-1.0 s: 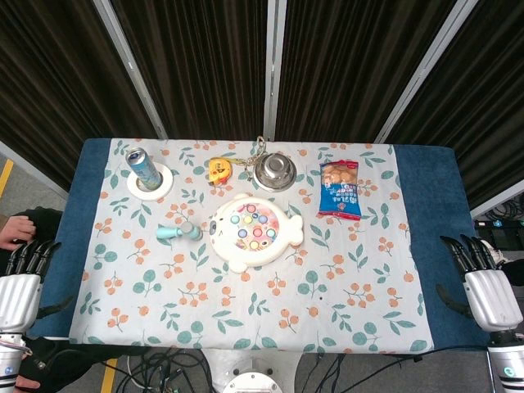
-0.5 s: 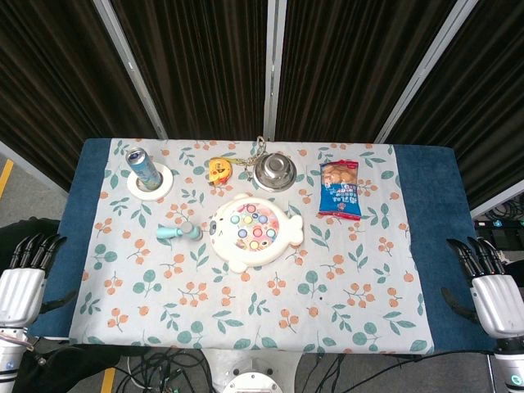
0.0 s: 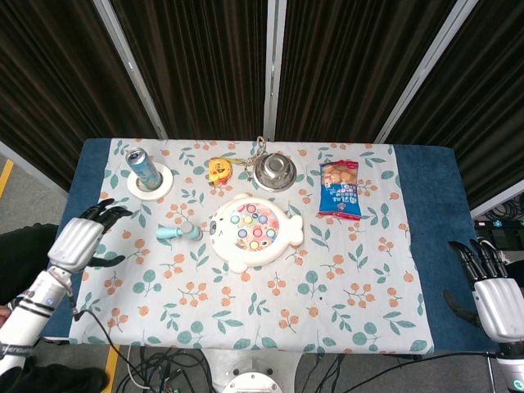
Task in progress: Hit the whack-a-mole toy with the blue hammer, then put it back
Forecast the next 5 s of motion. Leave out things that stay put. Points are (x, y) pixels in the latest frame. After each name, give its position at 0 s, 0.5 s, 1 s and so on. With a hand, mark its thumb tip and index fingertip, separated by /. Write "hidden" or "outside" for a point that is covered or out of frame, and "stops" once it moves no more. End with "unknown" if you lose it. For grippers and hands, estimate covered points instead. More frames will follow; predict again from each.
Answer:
blue toy hammer: (181, 232) (181, 232) (181, 232) (181, 232) (181, 232) (181, 232) (181, 232) (181, 231) (182, 228) (201, 222) (222, 223)
left robot hand: (125, 257)/(133, 213) (164, 245)/(174, 210) (177, 242)/(185, 216) (183, 240)/(190, 219) (183, 239)/(189, 220) (185, 237)/(189, 220) (186, 237)/(189, 220) (186, 235)/(188, 219) (187, 232)/(190, 216) (203, 227)/(210, 212) (223, 228)/(233, 214)

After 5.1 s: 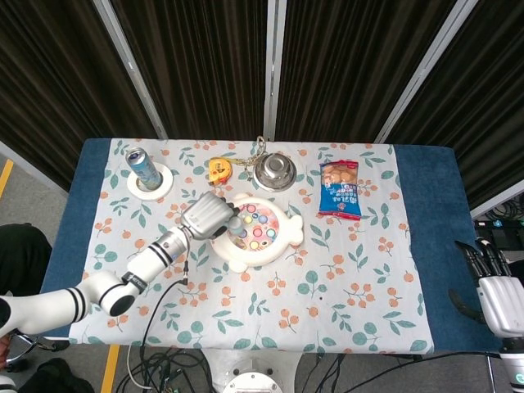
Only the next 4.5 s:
blue toy hammer: (227, 223) (234, 223) (230, 214) (224, 211) (193, 218) (179, 227) (176, 231) stops
left robot hand: (227, 228)/(238, 214) (235, 228)/(246, 214) (230, 218)/(241, 203) (226, 216)/(236, 200) (197, 225)/(203, 208) (183, 233)/(188, 218) (180, 236)/(185, 222) (179, 240)/(185, 222) (176, 244)/(184, 222) (175, 243)/(183, 222)

